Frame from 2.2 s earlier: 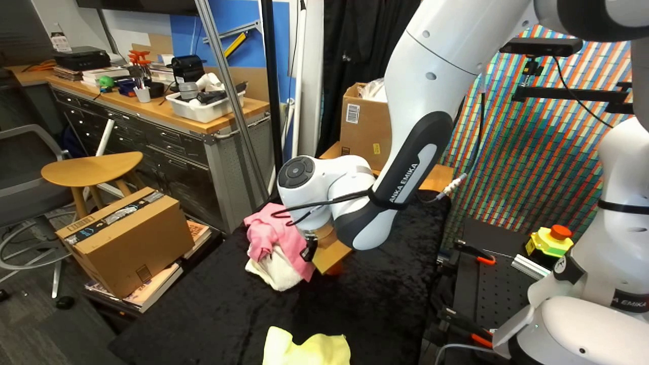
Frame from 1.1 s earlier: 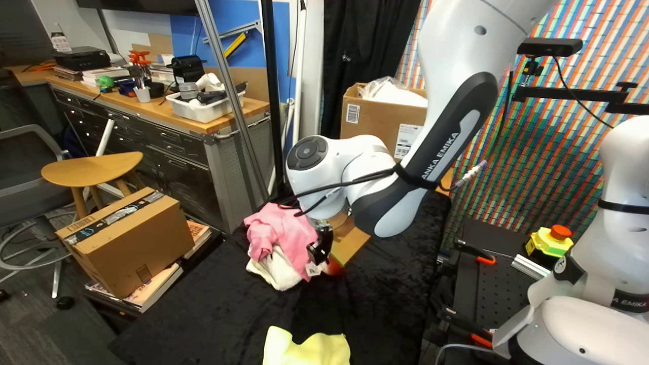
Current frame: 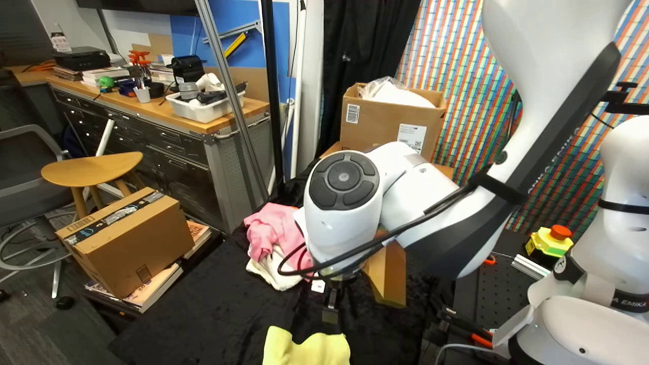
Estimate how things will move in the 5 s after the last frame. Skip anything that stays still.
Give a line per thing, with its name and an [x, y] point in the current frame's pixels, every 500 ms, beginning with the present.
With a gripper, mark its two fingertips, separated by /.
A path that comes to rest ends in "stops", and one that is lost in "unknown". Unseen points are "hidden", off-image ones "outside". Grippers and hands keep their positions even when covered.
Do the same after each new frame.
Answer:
yellow cloth: [305, 352] [305, 352] [305, 352] hidden hidden hidden [309, 359] [316, 322] [324, 291] [332, 267] [335, 258]
gripper: [338, 265]/[331, 307] [314, 314]/outside [299, 339]/outside [290, 351]/outside [288, 353]/outside [285, 364]/outside [282, 357]/[279, 364] [290, 302]/[287, 308] [303, 238]/[299, 241] [317, 214]/[313, 216] [323, 221]/[318, 224]

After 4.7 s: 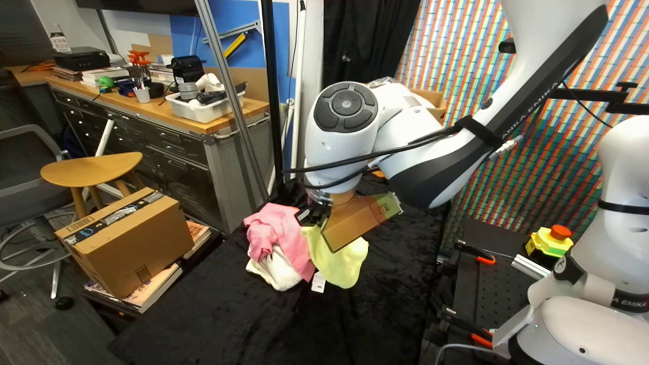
yellow cloth: [336, 255] [331, 259] [319, 267] [308, 294] [306, 320] stops
gripper: [323, 219]/[318, 221] [319, 220]/[314, 223] [326, 216]/[307, 226] [338, 213]/[307, 230] [352, 224]/[324, 245] [344, 245]/[320, 274] [337, 282]/[322, 319] [342, 298]/[342, 340] [325, 294]/[322, 335] [321, 294]/[314, 333] [319, 295]/[310, 331]

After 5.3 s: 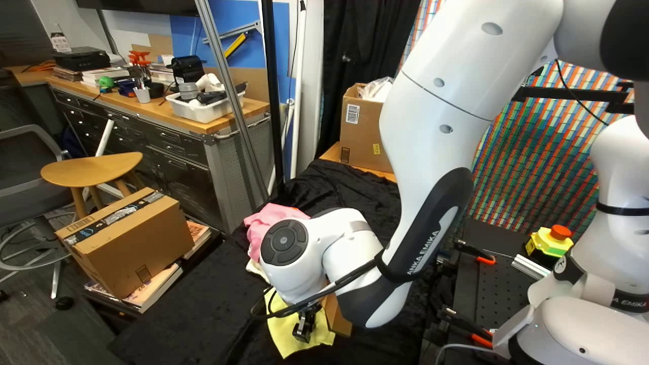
yellow cloth: [302, 320] [297, 298] [291, 276] [296, 255] [308, 244] [315, 254] [316, 259] stops
pink cloth: [285, 237] [285, 236] [284, 234] [285, 227] [288, 219] stops
red plush strawberry: hidden hidden [335, 260] [341, 254] [349, 248] stops
gripper: [317, 300]/[311, 326] [314, 306]/[312, 314] [307, 280]/[304, 286] [310, 239]/[307, 243] [323, 233]/[320, 237] [332, 246]/[329, 251] [339, 244]/[327, 259] [348, 241]/[328, 266] [362, 239]/[346, 271] [392, 245]/[386, 285] [408, 231]/[406, 279]

